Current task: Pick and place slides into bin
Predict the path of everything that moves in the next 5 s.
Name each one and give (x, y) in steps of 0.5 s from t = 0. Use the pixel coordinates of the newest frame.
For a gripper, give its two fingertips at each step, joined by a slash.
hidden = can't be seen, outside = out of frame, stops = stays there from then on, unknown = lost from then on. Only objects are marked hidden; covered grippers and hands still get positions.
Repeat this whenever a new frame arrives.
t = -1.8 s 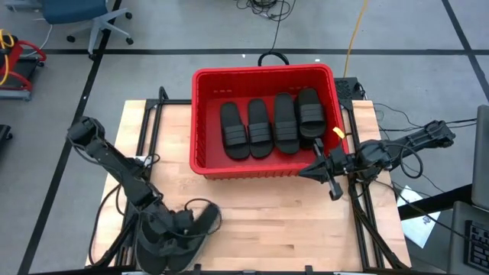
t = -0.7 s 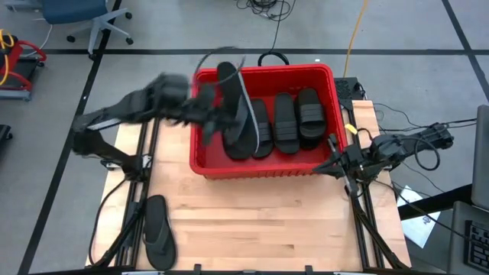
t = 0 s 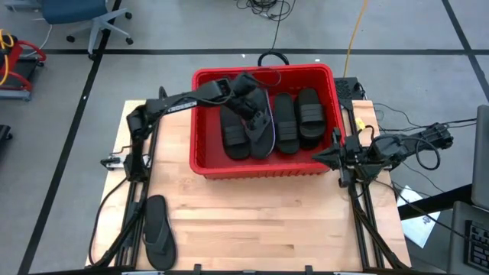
robot's left gripper: (265, 122)/(265, 122) (262, 122)/(262, 122) (265, 124)/(265, 124) (266, 125)/(266, 125) (265, 125)/(269, 129) (267, 115)/(274, 124) (254, 111)/(254, 118) (227, 138)/(227, 139) (241, 169)/(241, 169) (180, 201)/(180, 201) (160, 237)/(160, 239)
robot's right gripper: (312, 157)/(312, 157) (312, 156)/(312, 156) (312, 156)/(312, 156) (312, 156)/(312, 156) (312, 156)/(312, 156) (312, 157)/(312, 157) (314, 165)/(314, 165) (317, 171)/(317, 171) (307, 163)/(307, 163) (305, 163)/(305, 163) (304, 159)/(304, 159)

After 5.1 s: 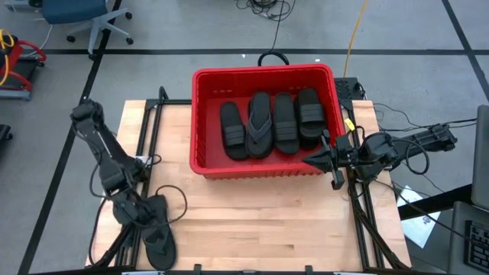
black flip-flop with grey strap: (159, 233) (159, 233) (159, 233) (159, 233) (167, 234) (189, 241) (200, 174) (172, 148) (185, 134) (209, 121) (222, 118)
robot's left gripper: (161, 236)/(162, 240) (159, 236)/(168, 243) (156, 232)/(164, 240) (162, 232)/(169, 238) (167, 242)/(167, 242) (180, 257)/(180, 258) (194, 196)/(194, 196) (172, 160)/(172, 160) (162, 146)/(162, 146) (205, 131)/(205, 131) (232, 125)/(232, 125)
robot's right gripper: (304, 159)/(304, 159) (303, 160)/(303, 160) (303, 163)/(303, 163) (303, 163)/(303, 163) (303, 162)/(303, 162) (303, 162)/(303, 162) (303, 162)/(303, 162) (303, 161)/(303, 161) (300, 153)/(300, 153) (295, 153)/(295, 153) (295, 153)/(295, 153)

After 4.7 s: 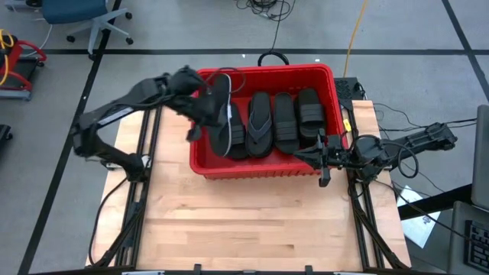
black flip-flop with grey strap: (219, 115) (224, 119) (229, 123) (233, 126) (234, 128) stops
robot's left gripper: (219, 126)/(219, 126) (235, 128)/(235, 128) (237, 128)/(237, 128) (238, 126)/(239, 127) (237, 116)/(239, 123) (236, 110)/(236, 117) (230, 158)/(230, 158) (215, 140)/(215, 140) (184, 129)/(184, 129) (181, 132)/(181, 132) (181, 132)/(181, 133)
robot's right gripper: (295, 153)/(295, 153) (295, 153)/(295, 153) (294, 155)/(294, 155) (294, 158)/(294, 158) (294, 158)/(294, 158) (295, 158)/(295, 158) (298, 162)/(298, 162) (317, 155)/(317, 155) (334, 149)/(334, 149) (334, 146)/(334, 146) (336, 143)/(336, 143)

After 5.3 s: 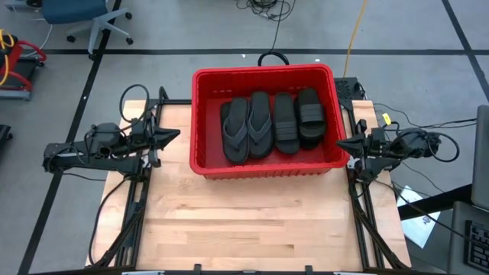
robot's right gripper: (336, 143)/(336, 143) (336, 143)/(336, 143) (338, 140)/(338, 140) (339, 149)/(339, 149) (382, 200)/(382, 200) (347, 186)/(347, 186) (321, 178)/(321, 178) (313, 165)/(313, 165) (312, 162)/(312, 162) (308, 166)/(308, 166) (308, 166)/(308, 166)

